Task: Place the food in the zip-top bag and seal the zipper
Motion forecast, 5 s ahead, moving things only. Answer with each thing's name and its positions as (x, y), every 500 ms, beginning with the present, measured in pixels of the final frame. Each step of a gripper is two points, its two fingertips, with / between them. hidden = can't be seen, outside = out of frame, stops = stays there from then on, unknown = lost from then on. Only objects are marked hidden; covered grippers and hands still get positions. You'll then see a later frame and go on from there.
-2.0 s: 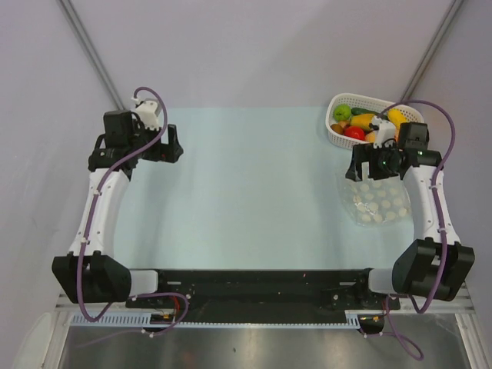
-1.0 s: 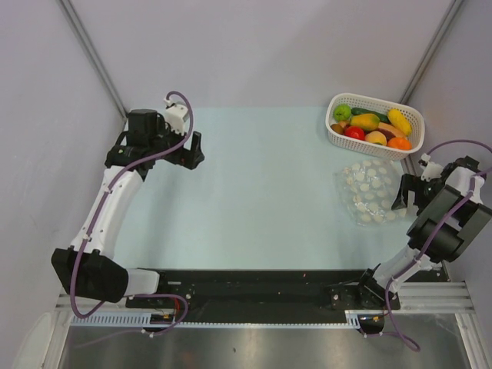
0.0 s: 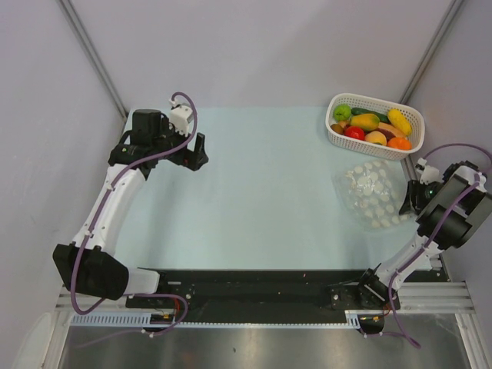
clear dotted zip-top bag: (373, 194) (359, 167) (322, 169) (285, 188) (275, 199) (273, 201) (265, 190) (254, 175) (256, 186) (263, 187) (267, 188)
robot's left gripper: (185, 148)/(207, 159) (187, 136)/(210, 147) (215, 124)/(230, 140) (247, 157)/(254, 174) (258, 187)/(262, 194) (263, 208)/(266, 214) (263, 210)/(263, 210) (237, 169)/(237, 169) (260, 190)/(260, 190) (277, 186)/(277, 186) (281, 187)/(281, 187)
robot's right gripper: (400, 213)/(410, 214) (382, 181)/(382, 181) (328, 180)/(328, 180) (307, 185)/(307, 185) (297, 190)/(297, 190) (296, 190)/(296, 190) (293, 189)/(296, 184) (303, 177)/(317, 156) (300, 181)/(319, 172) (293, 185)/(307, 190) (296, 182)/(297, 183)

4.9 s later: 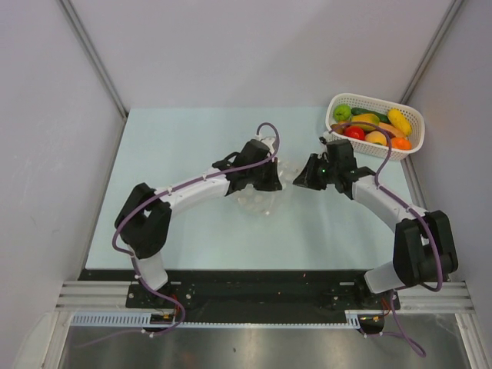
clear dotted zip-top bag: (268, 188) (264, 188) (258, 189) (254, 189) (254, 181) (251, 171) (259, 168) (258, 168) (251, 169) stops
red tomato: (354, 135) (354, 135) (354, 135) (354, 135) (354, 135) (354, 135) (354, 135) (354, 135) (354, 135) (358, 138) (361, 144)
robot's left gripper: (281, 188)/(281, 188) (255, 175)/(256, 176) (251, 172)/(262, 175) (254, 172)/(272, 179) (255, 174)/(255, 174) (246, 162)/(246, 162) (260, 158)/(260, 158) (263, 156)/(263, 156) (259, 160)/(259, 160) (258, 160)/(258, 160) (260, 156)/(260, 156)
robot's right gripper: (295, 182)/(297, 183) (302, 184)/(302, 184) (279, 173)/(279, 173) (277, 171)/(277, 171) (280, 169)/(280, 169) (292, 162)/(293, 161) (304, 133)/(323, 127) (360, 109)/(382, 110) (361, 121)/(382, 109) (356, 127)/(373, 111) (362, 129)/(372, 119)

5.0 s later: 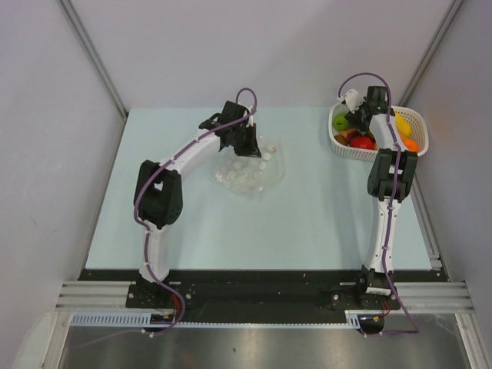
clear dotted zip-top bag: (251, 167) (250, 167) (260, 159) (266, 159) (266, 161) (271, 158) (271, 159) (272, 160) (268, 161) (265, 164) (262, 167)
yellow-green mango: (364, 125) (367, 107) (345, 89) (282, 126) (269, 151) (275, 155) (275, 155) (276, 157) (272, 157) (270, 159) (269, 161)
red tomato: (361, 144) (361, 144) (361, 145) hidden hidden (361, 145) (361, 145) (359, 144) (355, 139) (308, 120) (283, 138)
robot's left gripper: (260, 156)/(260, 156) (260, 157)/(260, 157) (264, 148)/(264, 148) (270, 144)/(270, 144) (270, 140)/(270, 140) (269, 142)/(269, 142) stops
robot's right gripper: (362, 129)/(372, 119) (361, 117)/(372, 112) (336, 74)/(348, 74) (275, 119)/(285, 119) (275, 124)/(294, 122) (363, 112)/(385, 115) (346, 137)/(369, 139) (346, 146)/(368, 145) (347, 143)/(365, 143) (311, 101)/(327, 100) (272, 141)/(286, 136)

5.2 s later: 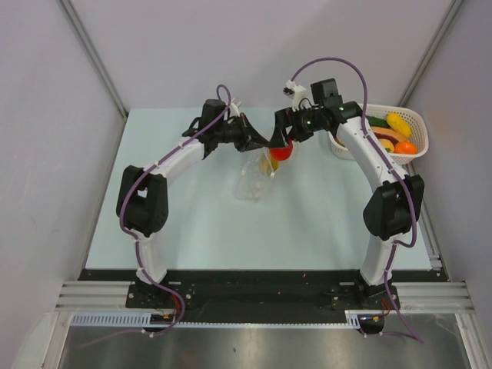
clear dotted zip-top bag: (261, 168) (263, 164) (262, 163) (272, 156) (269, 157) (264, 156) (264, 156) (264, 156) (274, 158) (283, 163) (278, 163)
yellow-green mango: (268, 161) (259, 168) (258, 169) (270, 172) (270, 181) (270, 182) (270, 182) (271, 182) (270, 184) (273, 184) (264, 184)
red tomato: (281, 149) (267, 152) (266, 153) (274, 152) (270, 156) (266, 157) (266, 157) (267, 156) (273, 158) (282, 158) (276, 159)
yellow-pink peach: (383, 147) hidden hidden hidden (381, 147) (382, 147) (381, 147) (376, 147) (347, 122) (297, 111) (284, 145)
robot's left gripper: (269, 144)/(269, 144) (269, 143)/(269, 143) (267, 145)/(267, 145) (252, 140)/(252, 140) (244, 149)/(244, 149) (247, 147)/(247, 147) (247, 149)/(247, 149) (252, 149)/(252, 149) (266, 147)/(266, 147) (279, 146)/(279, 146) (277, 145)/(277, 145)
robot's right gripper: (270, 146)/(287, 139) (296, 144)/(311, 143) (296, 151)/(296, 151) (293, 133)/(293, 133) (308, 130)/(320, 133) (366, 124)/(389, 126) (369, 145)/(392, 146) (366, 147)/(383, 148) (354, 105)/(370, 109) (291, 113)/(302, 111) (285, 152)/(301, 145)

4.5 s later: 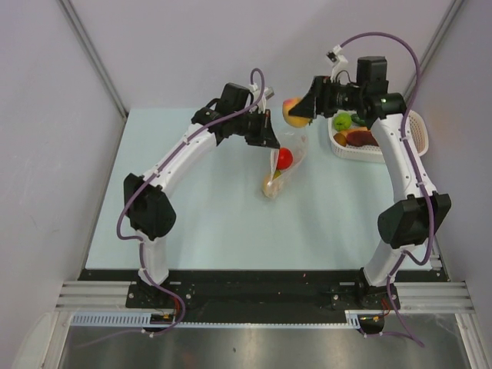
clear dotted zip-top bag: (283, 163) (278, 163) (274, 164) (273, 164) stops
yellow-green mango: (273, 184) (264, 184) (256, 184) stops
red tomato: (282, 158) (276, 159) (270, 160) stops
yellow-pink peach: (296, 112) (283, 146) (273, 171) (273, 172) (273, 174) (273, 174) (273, 174) (273, 174) (273, 174) stops
orange: hidden hidden (404, 148) (404, 148) (404, 148) (403, 148) (402, 140) (366, 115) (309, 116) (281, 157) (285, 164)
robot's left gripper: (279, 146)/(279, 146) (277, 145)/(277, 145) (275, 144)/(275, 144) (271, 150)/(271, 150) (268, 151)/(268, 151) stops
robot's right gripper: (291, 113)/(302, 111) (285, 152)/(301, 145) (355, 112)/(378, 112) (396, 134)/(420, 138) (388, 145)/(413, 145) (387, 150)/(411, 150) (394, 147)/(402, 147) (377, 108)/(388, 108) (287, 128)/(294, 123) (278, 165)/(291, 150) (342, 107)/(363, 105)

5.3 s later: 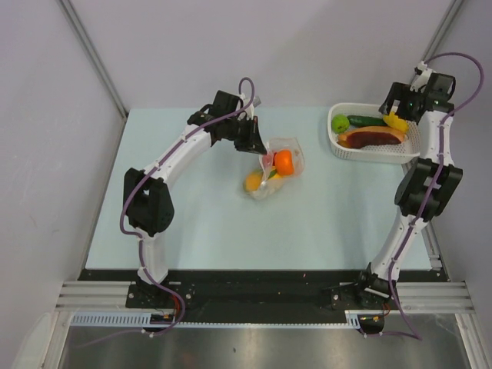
yellow-green mango: (254, 181) (252, 181) (252, 181) (252, 181) (252, 181) (252, 181) (252, 181) (252, 181) (252, 182) (256, 190) (254, 195)
orange: (284, 162) (282, 161) (283, 161) (282, 161) (283, 161) (284, 162) (282, 163) (282, 160) (279, 158) (277, 157) (271, 159)
long yellow squash: (395, 121) (395, 121) hidden hidden hidden (303, 110) (272, 153) (271, 174) (268, 175) (266, 176) (255, 180)
robot's left gripper: (266, 153)/(266, 153) (262, 152)/(262, 152) (260, 153)/(260, 153) (261, 152)/(261, 152) (263, 150)/(263, 150) (262, 154)/(262, 154) (261, 152)/(261, 152) (259, 150)/(259, 150) (258, 150)/(258, 150) (255, 149)/(255, 149) (251, 148)/(251, 148)
robot's right gripper: (379, 109)/(402, 114) (382, 118)/(406, 115) (383, 123)/(405, 118) (393, 119)/(404, 117) (386, 69)/(399, 68) (300, 109)/(308, 111) (273, 146)/(281, 148) (265, 164)/(284, 163) (288, 150)/(306, 148) (290, 157)/(290, 157) (286, 151)/(286, 151)

